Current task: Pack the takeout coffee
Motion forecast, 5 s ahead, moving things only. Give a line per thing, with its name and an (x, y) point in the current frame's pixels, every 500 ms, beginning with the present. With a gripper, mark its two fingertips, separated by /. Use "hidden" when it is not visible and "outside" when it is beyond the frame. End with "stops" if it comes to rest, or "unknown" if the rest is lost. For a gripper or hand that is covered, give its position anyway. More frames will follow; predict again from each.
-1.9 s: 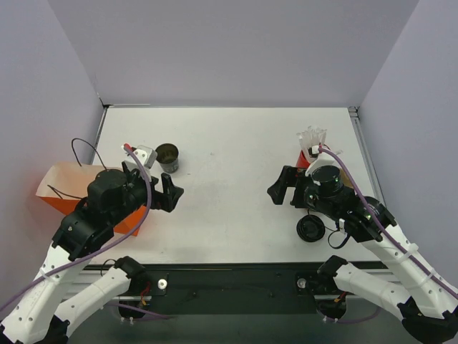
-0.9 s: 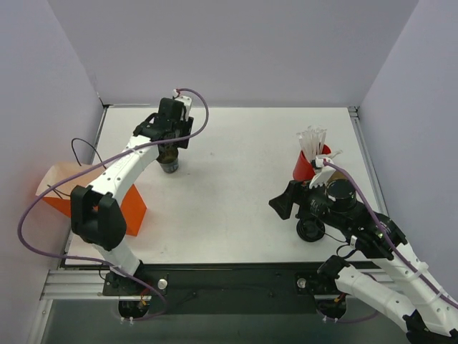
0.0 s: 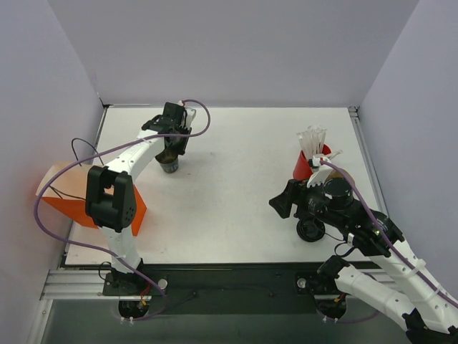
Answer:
dark translucent cup (inner): (167, 157) (167, 157) (167, 157) (168, 155) (170, 156) (168, 156) (167, 158) (167, 161) (171, 162) (175, 161) (181, 157)
dark translucent cup (outer): (168, 159) (168, 159) (168, 159) (169, 157) (170, 158) (168, 158) (167, 160) (167, 163) (171, 164) (175, 165) (177, 165)
robot's left gripper: (176, 149)/(182, 152) (176, 150)/(181, 152) (176, 151)/(180, 153) (178, 153)/(178, 153) (178, 153)/(178, 153) (174, 150)/(174, 150) (175, 156)/(175, 156) (175, 156)/(175, 156) (174, 155)/(174, 155) (177, 153)/(177, 153) (179, 142)/(179, 142)

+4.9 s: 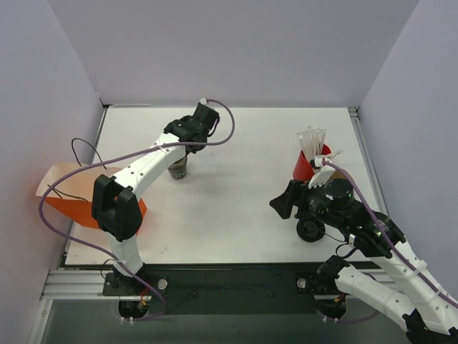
dark translucent cup (inner): (179, 157) (199, 154) (217, 163) (226, 177) (229, 181) stops
robot's left gripper: (178, 143)/(178, 143) (203, 141)/(203, 141) (230, 168)/(230, 168) (239, 180)/(239, 180) (242, 171)/(257, 184) (201, 156)/(225, 165) (194, 171)/(215, 184) (194, 173)/(214, 187) stops
robot's right gripper: (272, 202)/(286, 199) (279, 200)/(294, 199) (294, 197)/(310, 197) (298, 198)/(314, 198) (302, 201)/(318, 201) (302, 203)/(317, 205) (296, 214)/(309, 216) (298, 221)/(307, 223) (295, 222)/(302, 224) stops

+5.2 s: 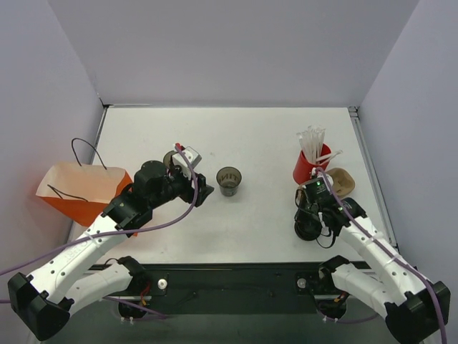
black cup lid: (308, 221) (279, 201) (261, 192) (257, 194) (257, 193) (260, 193) (254, 185) (243, 175) (230, 172) (227, 175) (228, 177)
robot's left gripper: (197, 175)/(213, 188) (204, 181)/(217, 197) (218, 180)/(224, 195) (236, 181)/(236, 194) (251, 191)/(252, 205) (254, 190)/(255, 201) (255, 195)/(255, 195) (239, 170)/(239, 170) (230, 172)/(230, 172) (233, 178)/(233, 178) (233, 180)/(233, 180)
robot's right gripper: (296, 218)/(298, 219) (270, 195)/(271, 196) (265, 193)/(264, 193) (261, 194)/(260, 194) (259, 193)/(259, 193) (258, 193)/(258, 193) (258, 192)/(257, 192) (270, 199)/(280, 197) (274, 203)/(292, 202) (276, 204)/(295, 203) (277, 205)/(296, 203)

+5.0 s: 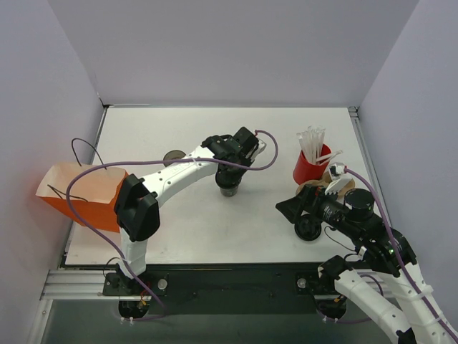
robot's left gripper: (234, 180)/(234, 180) (235, 180)/(235, 180) (239, 175)/(239, 176) (238, 178)/(239, 179) (239, 178)/(241, 180) (237, 172)/(246, 180) (203, 155)/(216, 160) (203, 168)/(214, 169) (204, 167)/(215, 169) (206, 171)/(217, 173) (205, 172)/(216, 174)
robot's right gripper: (277, 205)/(296, 203) (277, 205)/(296, 204) (277, 205)/(296, 204) (277, 205)/(296, 204) (278, 206)/(297, 204) (279, 206)/(298, 205) (261, 184)/(281, 188) (237, 166)/(256, 169) (232, 174)/(246, 175) (228, 178)/(236, 178) (228, 176)/(238, 176)

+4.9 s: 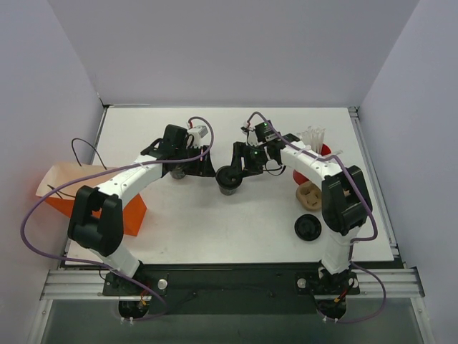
robot's left gripper: (205, 172)/(216, 174) (204, 173)/(215, 174) (203, 174)/(214, 176) (203, 175)/(214, 176) (209, 169)/(220, 170) (214, 172)/(225, 172) stops

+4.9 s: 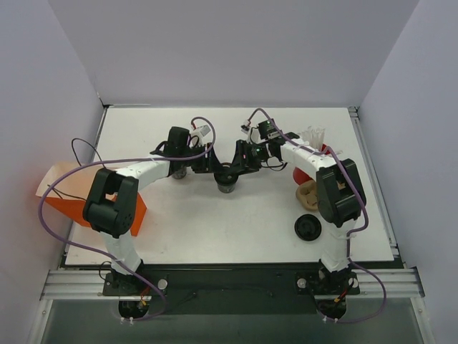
robot's right gripper: (229, 174)/(234, 174) (230, 170)/(239, 173) (230, 173)/(239, 177) (232, 176)/(237, 178) (231, 173)/(241, 177) (240, 160)/(245, 162) (241, 166)/(243, 167) (239, 169)/(241, 170) (239, 169)/(240, 170) (231, 163)/(240, 170) (229, 166)/(241, 173)

